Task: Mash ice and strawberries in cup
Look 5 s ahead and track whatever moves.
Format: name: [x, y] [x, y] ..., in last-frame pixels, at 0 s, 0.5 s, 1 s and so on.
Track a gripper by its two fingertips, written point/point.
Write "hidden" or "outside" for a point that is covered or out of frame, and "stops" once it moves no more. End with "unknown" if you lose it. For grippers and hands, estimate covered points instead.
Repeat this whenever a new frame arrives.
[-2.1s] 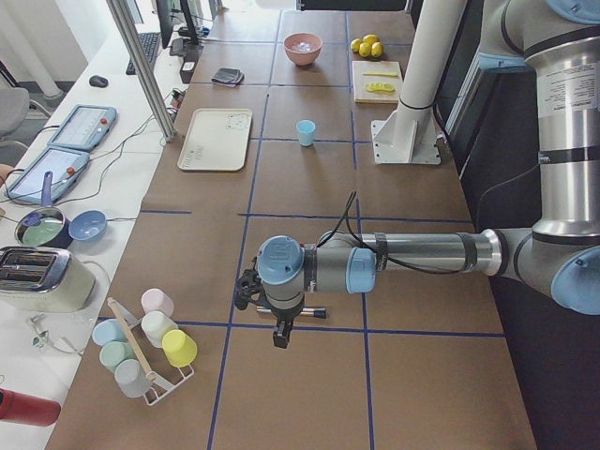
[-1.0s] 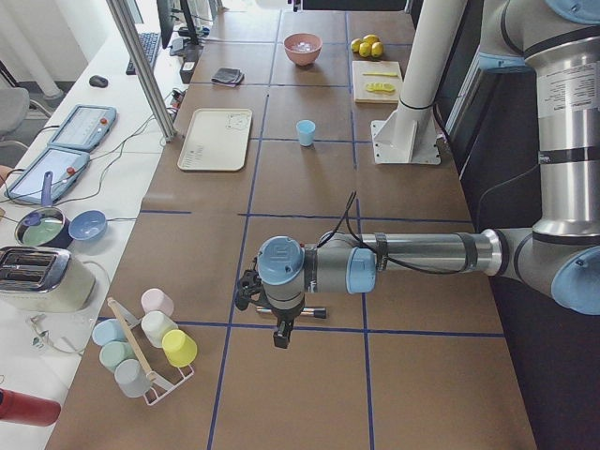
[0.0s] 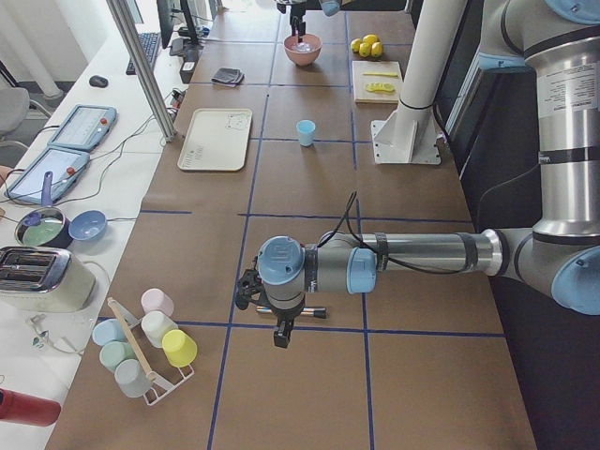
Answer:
clear ice cube: [301, 47] [301, 47] [301, 47] [301, 47] [301, 47] [297, 43] [290, 38] [283, 42] [290, 75] [296, 96] [302, 116]
robot's right gripper: [302, 45]/[296, 39] [303, 49]/[298, 43] [304, 51]/[299, 46] [304, 52]/[300, 48] [303, 52]/[300, 48] [302, 50]/[300, 49] [290, 39]/[289, 37] [281, 41]/[280, 39] [291, 79]/[291, 76] [305, 110]/[305, 107] [305, 123]/[305, 119]

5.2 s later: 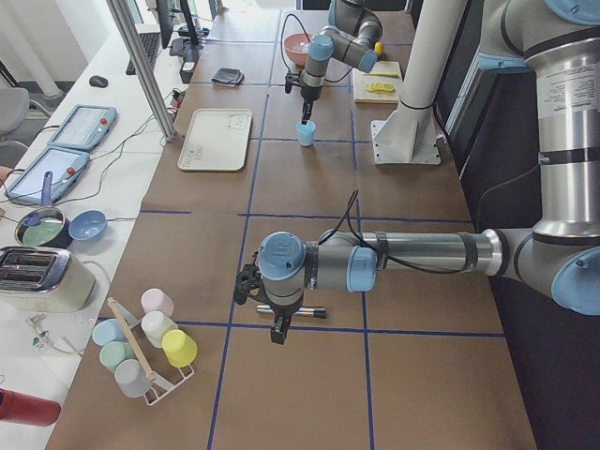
robot's right gripper: [305, 125]/[305, 121] [305, 127]/[306, 117] [297, 114]/[298, 101] [289, 72]/[288, 61] [296, 44]/[294, 35] [310, 38]/[308, 29] [310, 44]/[309, 36] [311, 51]/[310, 43] stops

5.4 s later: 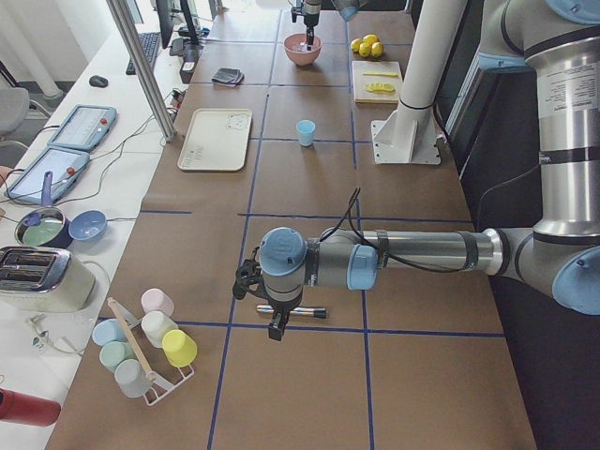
clear ice cube: [308, 48] [308, 46] [304, 40] [295, 33] [292, 47] [294, 80] [299, 108] [304, 123] hidden hidden hidden
robot's right gripper: [311, 52]/[310, 46] [310, 50]/[310, 47] [307, 42]/[307, 39] [293, 33]/[293, 30] [291, 48]/[291, 45] [297, 80]/[298, 76] [299, 115]/[300, 111] [305, 124]/[306, 120] [307, 127]/[307, 117] [293, 109]/[293, 95] [284, 66]/[281, 56]

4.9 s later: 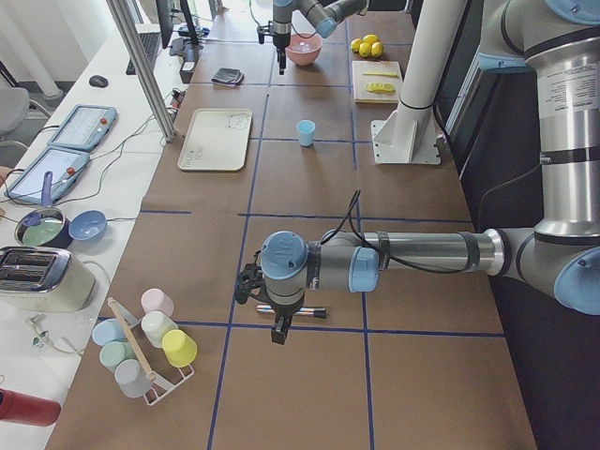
clear ice cube: [305, 47] [305, 47] [305, 47] [305, 47] [305, 47] [304, 46] [302, 42] [299, 39] [296, 40] [288, 60] [291, 84]
robot's right gripper: [283, 76]/[281, 64] [294, 43]/[289, 35] [301, 40]/[297, 32] [303, 45]/[299, 37] [305, 48]/[301, 41] [307, 50]/[303, 43] [307, 50]/[304, 45] [306, 48]/[304, 46] [295, 38]/[294, 36] [284, 58]/[284, 55] [295, 95]/[295, 91]

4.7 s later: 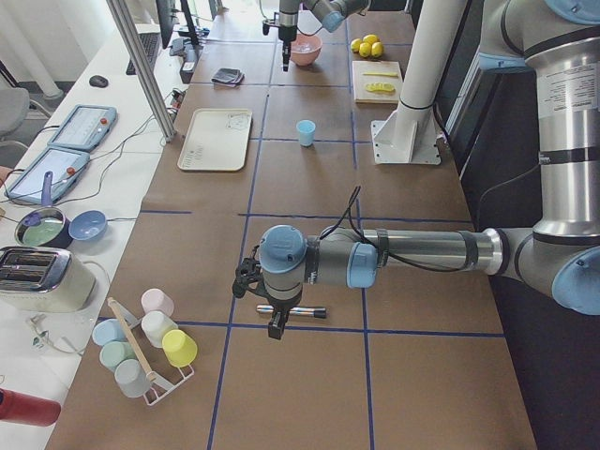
clear ice cube: [285, 70] [297, 97] [308, 122] hidden hidden hidden hidden hidden hidden hidden hidden
robot's left gripper: [280, 331]/[290, 298] [279, 330]/[290, 297] [279, 330]/[290, 297] [279, 331]/[290, 297] [280, 331]/[291, 298] [286, 335]/[296, 302] [289, 334]/[295, 300] [284, 324]/[288, 290] [263, 310]/[273, 278] [247, 291]/[260, 261] [262, 263]/[271, 236]
robot's right gripper: [288, 76]/[288, 73] [301, 110]/[302, 106] [310, 123]/[310, 120] [309, 127]/[311, 116] [297, 118]/[300, 105] [266, 77]/[267, 66] [258, 29]/[256, 20] [285, 8]/[281, 1] [311, 5]/outside stops

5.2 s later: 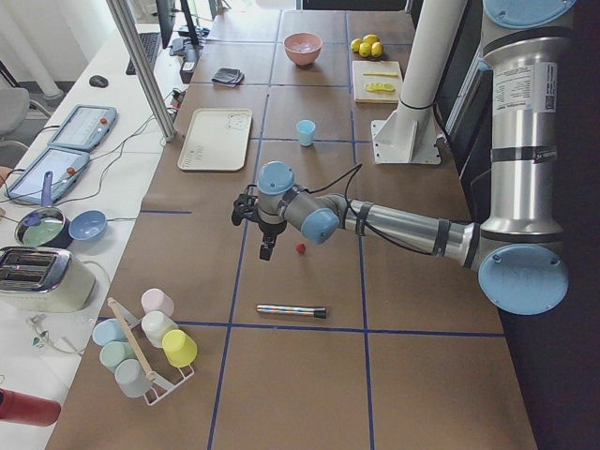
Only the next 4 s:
robot's left gripper: [267, 257]/[275, 232] [284, 250]/[289, 228] [291, 260]/[296, 238] [293, 260]/[298, 238] [296, 261]/[300, 239] [299, 260]/[303, 240] [301, 246]/[303, 238] [300, 204]/[302, 197] [302, 143]/[303, 137]

